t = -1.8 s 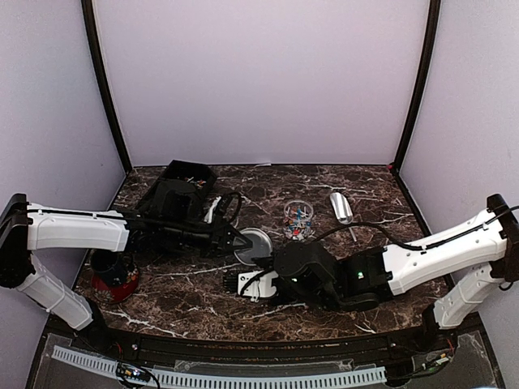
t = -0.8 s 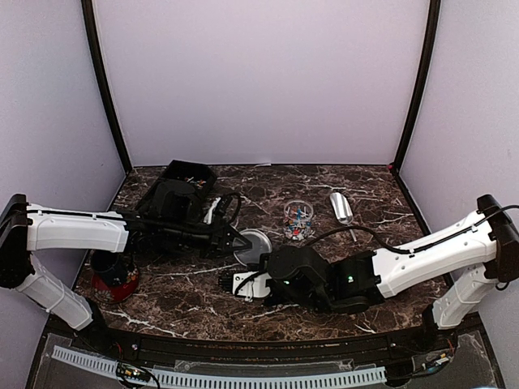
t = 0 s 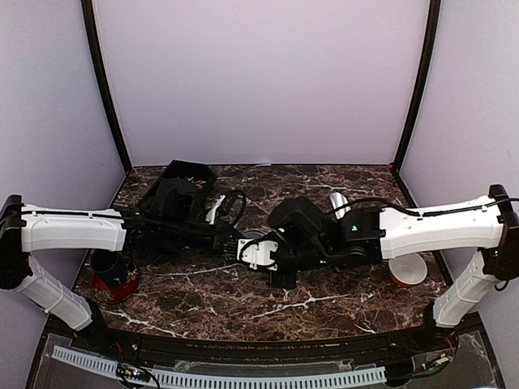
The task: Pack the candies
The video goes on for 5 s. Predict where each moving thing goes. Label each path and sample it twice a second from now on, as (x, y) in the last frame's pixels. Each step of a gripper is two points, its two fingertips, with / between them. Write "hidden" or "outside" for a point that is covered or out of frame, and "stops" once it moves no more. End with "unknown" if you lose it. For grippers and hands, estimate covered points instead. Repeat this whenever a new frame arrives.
round silver lid: (252, 247) (251, 252) (252, 256) (252, 271) (249, 280) (249, 282) (252, 282) (256, 281) (263, 282) (275, 287) (281, 293)
robot's left gripper: (251, 250)/(253, 249) (231, 236)/(245, 234) (214, 223)/(226, 242) (225, 241)/(222, 274) (238, 257)/(229, 286) (240, 276)/(234, 292) (238, 281)/(237, 286) (243, 279)/(241, 284) (255, 282)/(255, 285) (269, 289)/(271, 289) (276, 291)/(281, 290)
robot's right gripper: (251, 267)/(251, 267) (251, 266)/(251, 266) (255, 255)/(255, 255) (260, 268)/(260, 268) (258, 281)/(258, 281) (256, 274)/(256, 274) (256, 274)/(256, 274) (268, 255)/(267, 247) (292, 235)/(301, 219) (301, 233)/(312, 216) (306, 229)/(322, 211)

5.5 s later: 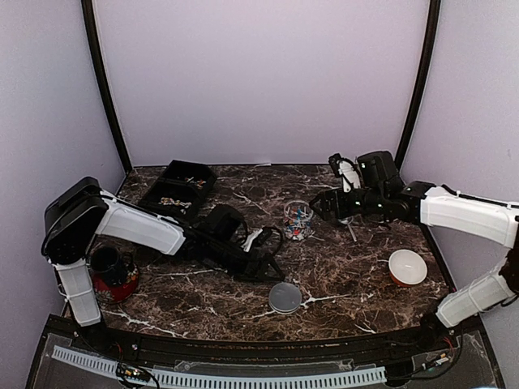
clear jar of candies: (298, 220) (298, 220) (292, 223) (268, 241) (264, 244) stops
robot's left gripper: (262, 279)/(282, 278) (234, 232)/(259, 239) (188, 198)/(218, 207) (181, 203)/(211, 216) (183, 213)/(211, 223) (187, 230)/(213, 239) (192, 232)/(215, 242) stops
robot's right gripper: (310, 205)/(334, 199) (293, 195)/(317, 194) (279, 201)/(300, 203) (254, 221)/(272, 221) (270, 222)/(288, 207) (287, 287)/(293, 256) (284, 306)/(288, 274) (284, 315)/(289, 284) (284, 315)/(290, 284) (282, 314)/(288, 283) (280, 315)/(285, 284)

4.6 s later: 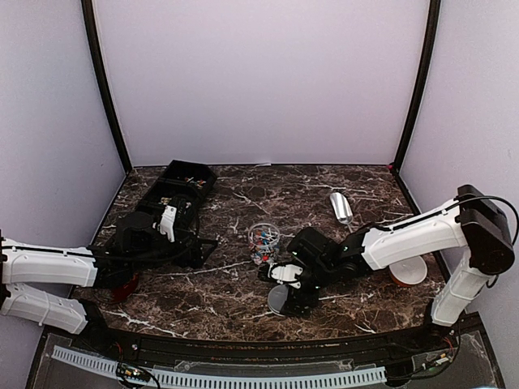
round silver lid: (284, 299) (284, 300) (284, 299) (284, 294) (292, 273) (307, 248) (312, 241) (309, 232) (307, 229) (306, 227) (301, 231)
clear jar of candies: (264, 244) (264, 244) (264, 244) (264, 244) (264, 244) (265, 244) (271, 246) (278, 246) (286, 246) (287, 248) (289, 253)
robot's left gripper: (193, 234)/(216, 243) (193, 234)/(216, 243) (193, 236)/(216, 244) (195, 238)/(218, 248) (216, 248)/(235, 264) (248, 244)/(261, 264) (256, 245)/(267, 267) (266, 245)/(274, 266) (276, 242)/(282, 266) (280, 242)/(285, 266) (283, 248)/(284, 271)
robot's right gripper: (282, 314)/(287, 282) (280, 315)/(285, 284) (280, 315)/(285, 285) (280, 312)/(284, 284) (287, 287)/(296, 258) (303, 261)/(316, 233) (307, 255)/(320, 227) (304, 247)/(318, 219) (301, 242)/(316, 215) (302, 243)/(316, 216) (297, 242)/(309, 216)

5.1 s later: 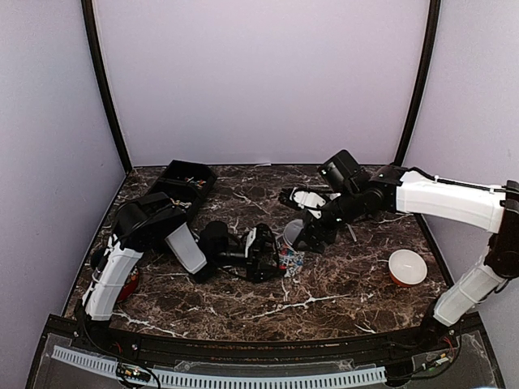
round silver lid: (298, 233) (293, 242) (291, 245) (291, 246) (291, 246) (292, 245) (293, 244) (292, 240) stops
robot's left gripper: (285, 250)/(285, 273) (288, 253)/(286, 277) (288, 254)/(285, 278) (288, 254)/(285, 278) (288, 254)/(286, 278) (289, 253)/(287, 277) (287, 250)/(289, 272) (282, 246)/(288, 268) stops
robot's right gripper: (294, 247)/(304, 222) (288, 255)/(296, 231) (286, 258)/(294, 234) (286, 259)/(293, 236) (285, 260)/(292, 237) (287, 260)/(293, 236) (288, 257)/(297, 234) (283, 250)/(298, 229) (280, 246)/(301, 227) (283, 253)/(303, 233) (298, 255)/(315, 231)

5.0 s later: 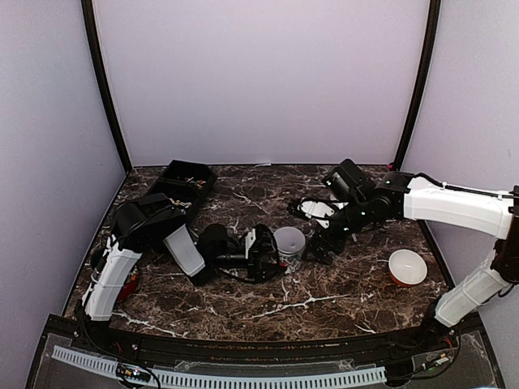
round silver lid: (289, 241) (292, 255) (290, 256) (290, 256) (291, 255) (293, 252) (293, 252) (293, 251) (293, 246) (292, 241) (291, 241)
clear jar of candies: (288, 254) (290, 269) (290, 271) (289, 271) (290, 270) (292, 266) (292, 266) (292, 265) (292, 261) (291, 255) (290, 256)
robot's left gripper: (282, 248)/(285, 270) (289, 263)/(282, 285) (289, 265)/(281, 286) (289, 264)/(281, 286) (289, 263)/(283, 284) (289, 257)/(285, 279) (289, 257)/(285, 279) (289, 257)/(286, 279) (288, 253)/(288, 275) (283, 248)/(288, 268) (281, 245)/(287, 265)
robot's right gripper: (303, 259)/(316, 232) (303, 272)/(299, 238) (294, 272)/(288, 240) (289, 270)/(283, 240) (289, 270)/(284, 241) (287, 267)/(285, 238) (291, 269)/(290, 239) (291, 267)/(291, 239) (290, 262)/(296, 236) (284, 251)/(298, 230) (280, 249)/(297, 228)

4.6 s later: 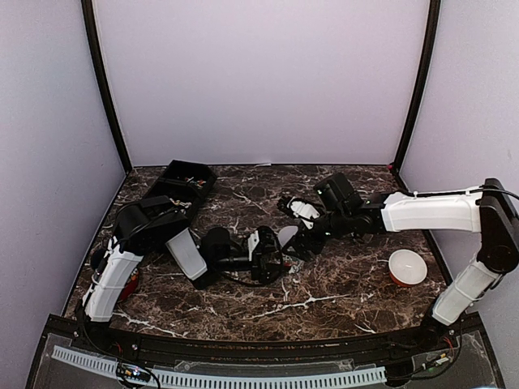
robot's right gripper: (284, 251)/(298, 230) (279, 249)/(296, 228) (278, 255)/(289, 231) (284, 259)/(294, 234) (284, 259)/(296, 235) (287, 260)/(301, 233) (297, 267)/(308, 240) (296, 250)/(306, 222) (291, 258)/(295, 230) (288, 257)/(292, 229) (286, 257)/(289, 229)

